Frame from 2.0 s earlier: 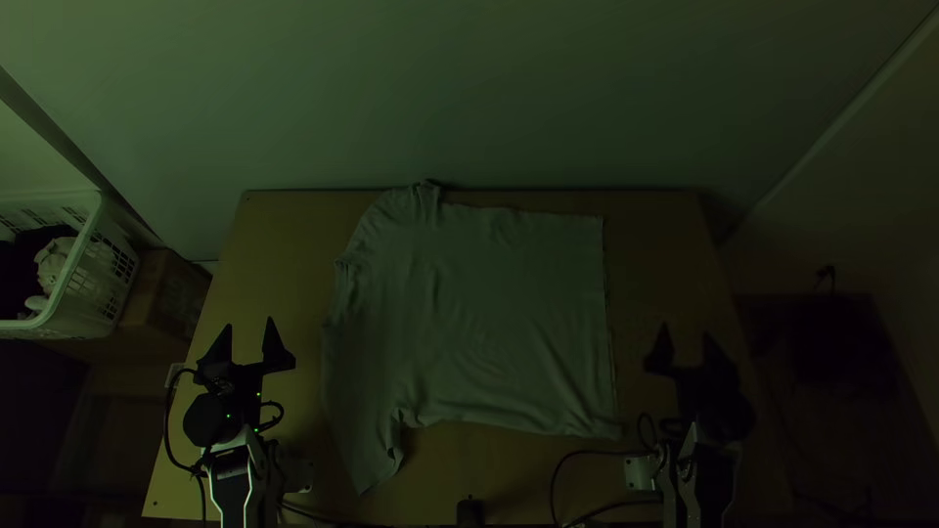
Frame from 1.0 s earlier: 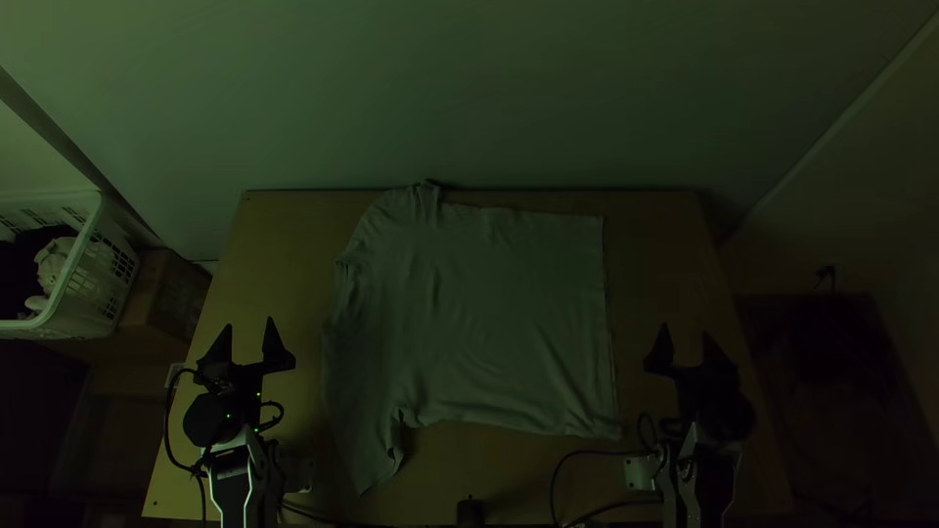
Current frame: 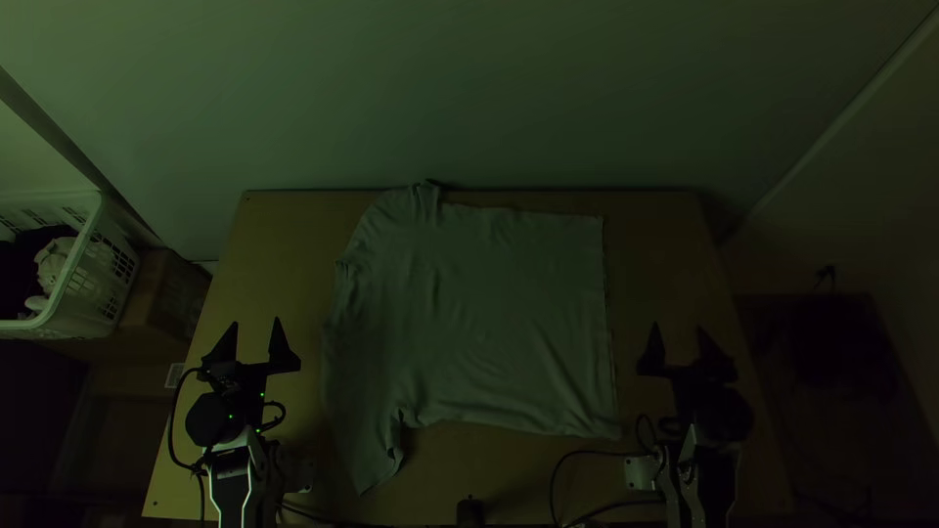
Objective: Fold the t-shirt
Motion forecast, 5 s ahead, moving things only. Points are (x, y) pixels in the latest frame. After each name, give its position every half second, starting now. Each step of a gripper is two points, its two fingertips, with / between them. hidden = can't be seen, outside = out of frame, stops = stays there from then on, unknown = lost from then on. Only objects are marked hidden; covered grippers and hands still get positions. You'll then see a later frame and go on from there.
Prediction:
robot's left gripper: (237, 322)/(283, 318) (226, 298)/(275, 295) (207, 208)/(262, 209) (238, 145)/(288, 146) (300, 143)/(341, 143) (336, 178)/(370, 176) (354, 192)/(387, 193) (358, 204)/(389, 206) stops
robot's right gripper: (651, 321)/(697, 325) (663, 298)/(715, 296) (678, 240)/(735, 236) (672, 188)/(726, 186) (642, 181)/(687, 184) (610, 202)/(649, 209) (607, 200)/(644, 209) (616, 199)/(653, 208) (610, 204)/(646, 214) (598, 209)/(631, 218) (579, 210)/(611, 218)

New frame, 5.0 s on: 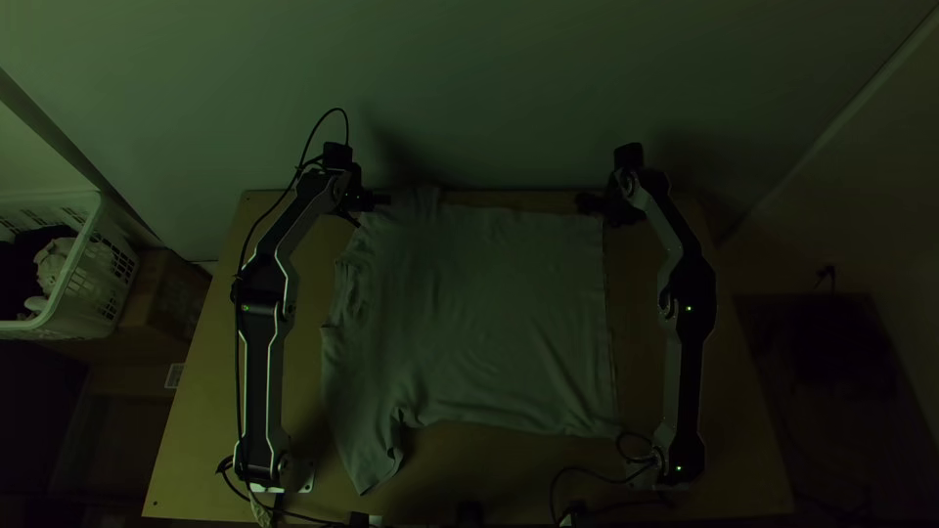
light grey t-shirt: (464, 323) (464, 323) (464, 318) (464, 315) (465, 317) (466, 328) (467, 339) stops
robot's left gripper: (352, 202)/(384, 203) (352, 203)/(384, 203) (343, 197)/(375, 195) (333, 193)/(361, 189) (346, 199)/(346, 199) (339, 220)/(339, 220) (333, 254)/(333, 254) (321, 293)/(357, 289) (299, 302)/(338, 298) (292, 376)/(335, 374) (300, 425)/(342, 412)
robot's right gripper: (579, 210)/(611, 218) (577, 214)/(609, 220) (577, 201)/(609, 206) (582, 198)/(615, 202) (590, 202)/(625, 205) (596, 219)/(633, 222) (594, 262)/(631, 263) (599, 285)/(637, 286) (622, 292)/(663, 298) (639, 335)/(685, 344) (623, 359)/(668, 371)

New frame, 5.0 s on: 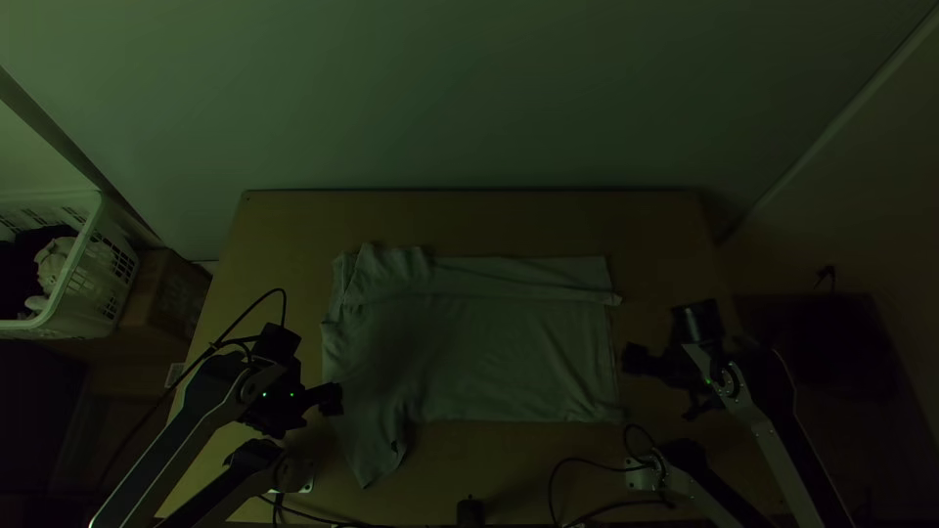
light grey t-shirt: (467, 345) (467, 345) (467, 345) (467, 343) (465, 342) (465, 336) (467, 317) (468, 305) (467, 293) stops
robot's left gripper: (300, 425)/(342, 412) (313, 423)/(355, 419) (316, 419)/(358, 422) (322, 398)/(364, 400) (312, 386)/(355, 387) (304, 368)/(347, 367) (297, 343)/(340, 341) (304, 314)/(346, 312) (310, 280)/(350, 277) (331, 248)/(365, 242) (324, 248)/(349, 235)
robot's right gripper: (623, 359)/(668, 371) (616, 362)/(659, 373) (598, 392)/(641, 400) (596, 408)/(639, 411) (588, 415)/(629, 413) (585, 395)/(626, 394) (593, 349)/(634, 352) (590, 306)/(631, 309) (580, 268)/(618, 271) (578, 245)/(614, 249) (601, 226)/(640, 232)

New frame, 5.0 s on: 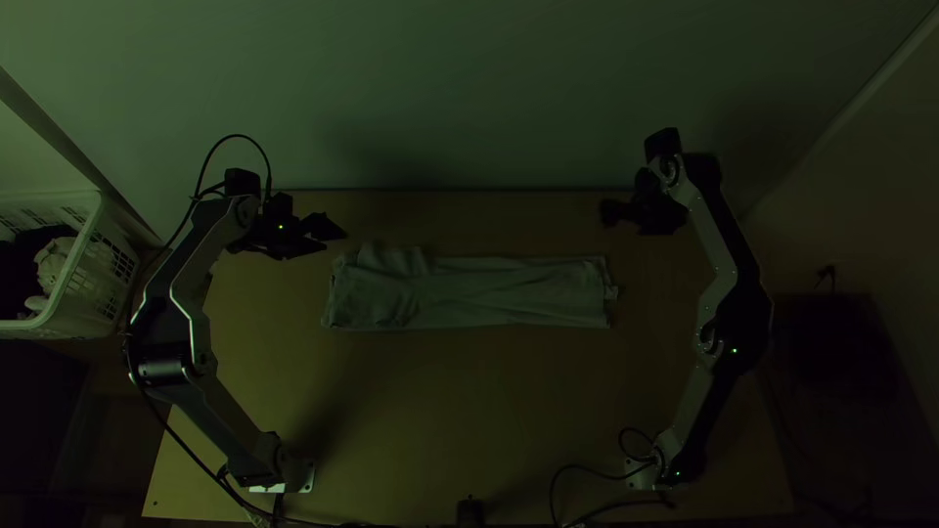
light grey t-shirt: (467, 290) (467, 290) (467, 290) (467, 290) (468, 290) (471, 290) (418, 292) (357, 290) (342, 286) (373, 287) (400, 287)
robot's left gripper: (324, 248)/(349, 235) (307, 281)/(327, 269) (314, 296)/(333, 290) (336, 293)/(356, 290) (363, 290)/(388, 288) (364, 291)/(394, 290) (307, 297)/(338, 289) (229, 293)/(265, 284) (223, 252)/(264, 253) (310, 244)/(349, 256) (379, 261)/(415, 274)
robot's right gripper: (601, 226)/(640, 232) (613, 202)/(653, 211) (607, 216)/(648, 226) (608, 223)/(650, 233) (609, 233)/(651, 242) (611, 244)/(651, 253) (618, 242)/(657, 250) (615, 244)/(654, 252) (621, 242)/(660, 250) (623, 251)/(661, 260) (626, 263)/(664, 272)

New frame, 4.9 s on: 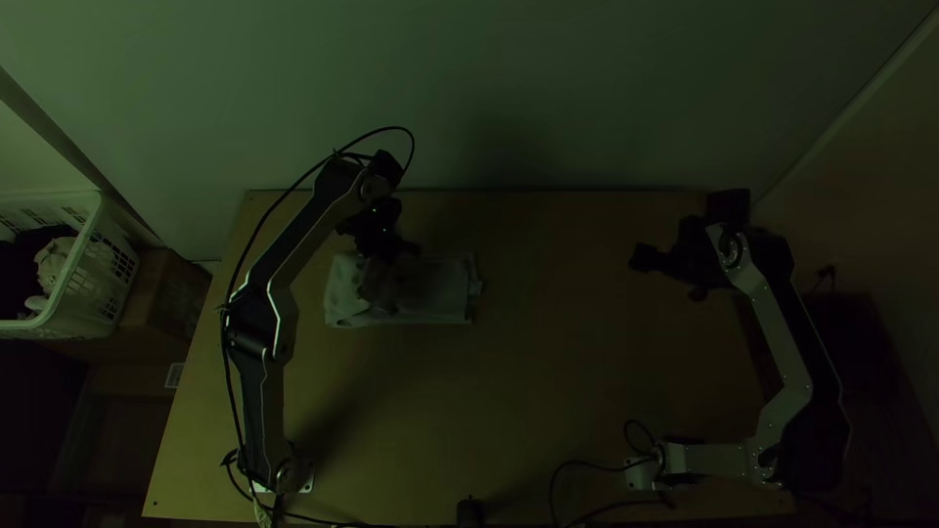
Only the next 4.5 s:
light grey t-shirt: (398, 287) (409, 287) (421, 287) stops
robot's left gripper: (368, 257)/(406, 270) (420, 270)/(454, 285) (465, 251)/(500, 267) (420, 204)/(461, 217) (291, 178)/(340, 183) (191, 205)/(250, 203) (182, 288)/(239, 281) (225, 322)/(272, 314) (238, 324)/(283, 317) (237, 325)/(283, 317)
robot's right gripper: (625, 261)/(664, 270) (618, 277)/(656, 285) (602, 290)/(639, 296) (610, 248)/(649, 252) (667, 190)/(718, 189) (731, 195)/(800, 193) (710, 254)/(775, 254) (674, 303)/(729, 304) (665, 317)/(713, 323) (665, 317)/(713, 323)

